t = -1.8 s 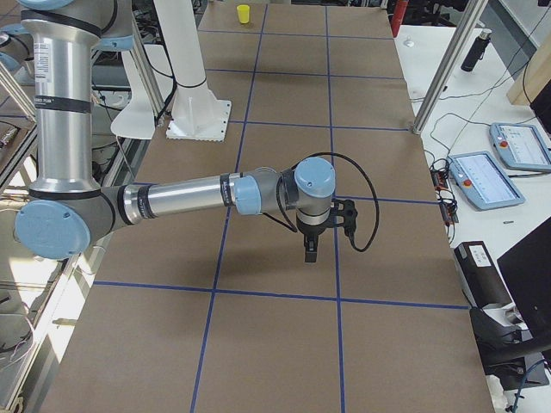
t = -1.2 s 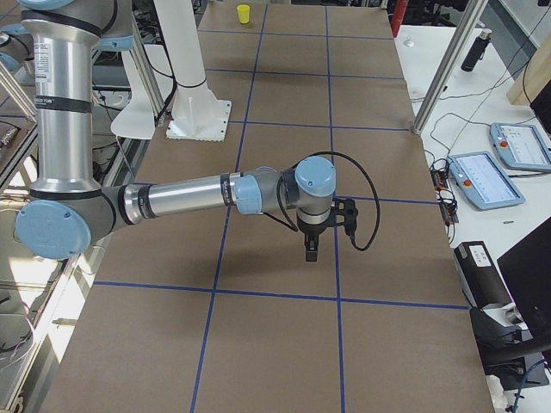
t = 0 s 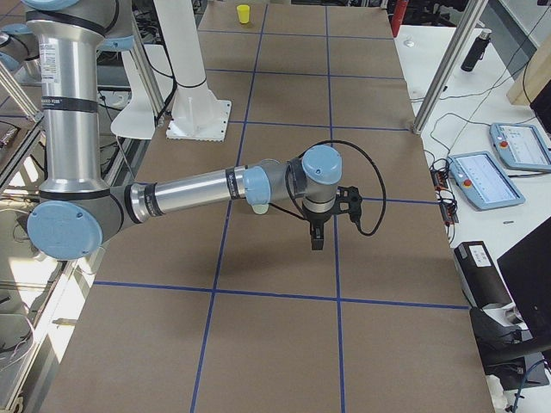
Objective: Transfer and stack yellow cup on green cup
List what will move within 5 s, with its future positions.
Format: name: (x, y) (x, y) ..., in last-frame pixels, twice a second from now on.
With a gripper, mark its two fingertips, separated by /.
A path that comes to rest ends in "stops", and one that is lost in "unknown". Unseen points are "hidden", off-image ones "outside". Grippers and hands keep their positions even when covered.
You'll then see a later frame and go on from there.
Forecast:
robot's left gripper: outside outside outside/(269, 4) (246, 3)/(259, 12) (239, 11)/(252, 16) (235, 15)/(249, 18) (236, 17)/(249, 19) (236, 16)/(249, 18) stops

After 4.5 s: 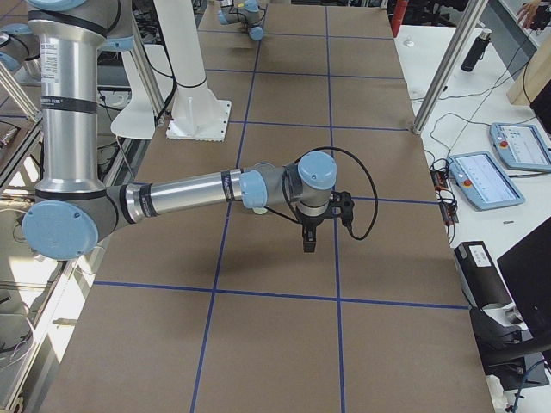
yellow cup: hidden hidden hidden hidden hidden hidden hidden hidden (367, 25) (347, 44) (327, 61)
robot's left gripper: (237, 14)/(250, 15) (237, 12)/(249, 14) (238, 8)/(247, 10) outside outside outside outside (365, 9)/(372, 16) (371, 31)/(373, 38) (359, 46)/(355, 49) (332, 70)/(323, 69)
robot's right gripper: (306, 220)/(307, 247) (306, 219)/(308, 247) (308, 217)/(309, 244) (312, 213)/(314, 240) (318, 207)/(320, 234) (322, 203)/(324, 230) (334, 188)/(339, 214) (336, 186)/(341, 213) (335, 182)/(339, 208) (340, 154)/(343, 178) (340, 116)/(342, 139)

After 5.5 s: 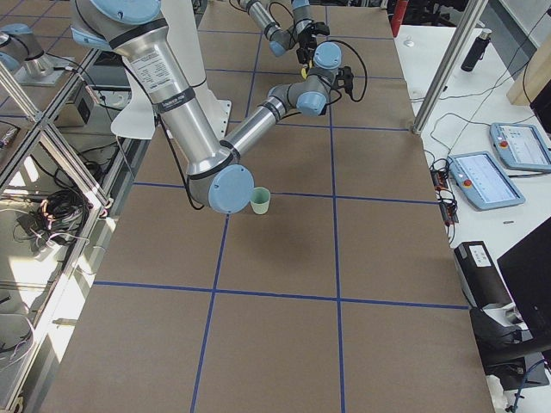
robot's left gripper: (318, 77)/(308, 74) (307, 81)/(296, 78) (298, 87)/(286, 84) (293, 90)/(281, 87) (289, 93)/(277, 90) stops
robot's right gripper: (318, 91)/(320, 112) (302, 75)/(304, 96) (298, 75)/(297, 95) (297, 79)/(294, 98) (293, 80)/(290, 98) (289, 81)/(286, 97) (287, 82)/(284, 97) (286, 84)/(283, 97) (285, 85)/(283, 95) (285, 89)/(283, 96) (284, 92)/(284, 93)

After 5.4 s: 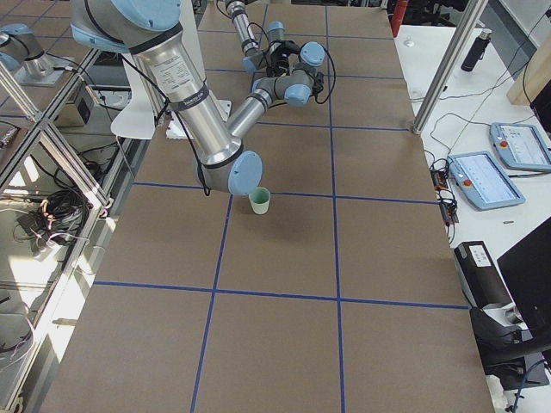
yellow cup: hidden hidden hidden hidden (322, 130) (305, 147) (287, 166) (274, 178) (270, 181) (266, 183) (265, 185)
robot's left gripper: (289, 94)/(276, 90) (291, 93)/(274, 88) (291, 92)/(274, 87) (302, 80)/(288, 78) (313, 56)/(303, 60) (326, 38)/(318, 46) (330, 30)/(323, 39) stops
robot's right gripper: (284, 92)/(284, 93) (285, 93)/(285, 94) (295, 104)/(295, 104) (317, 115)/(317, 115) (325, 132)/(325, 133) (303, 147)/(304, 148) (284, 173)/(285, 174) (277, 183)/(277, 184) (273, 184)/(273, 185) (271, 187)/(271, 188) (269, 187)/(269, 188)

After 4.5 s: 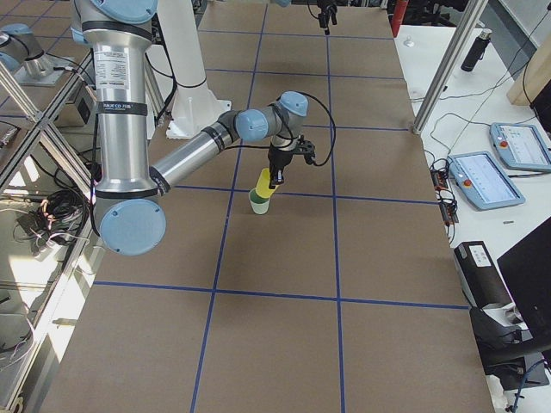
yellow cup: (266, 183) (265, 185) (263, 187) (262, 188) (261, 191) (261, 194) (260, 197) (260, 197) (260, 197) (260, 197) hidden
robot's left gripper: (333, 27)/(326, 36) (333, 27)/(326, 36) (333, 27)/(326, 36) (333, 27)/(326, 36) (333, 27)/(326, 36) (335, 23)/(328, 32) (338, 5)/(332, 16) outside outside outside outside
robot's right gripper: (271, 187)/(271, 188) (269, 187)/(269, 188) (268, 190)/(268, 190) (267, 192)/(268, 193) (267, 188)/(269, 196) (270, 176)/(273, 194) (293, 180)/(294, 200) (306, 212)/(309, 237) (316, 223)/(320, 250) (311, 233)/(313, 261) (305, 242)/(306, 270)

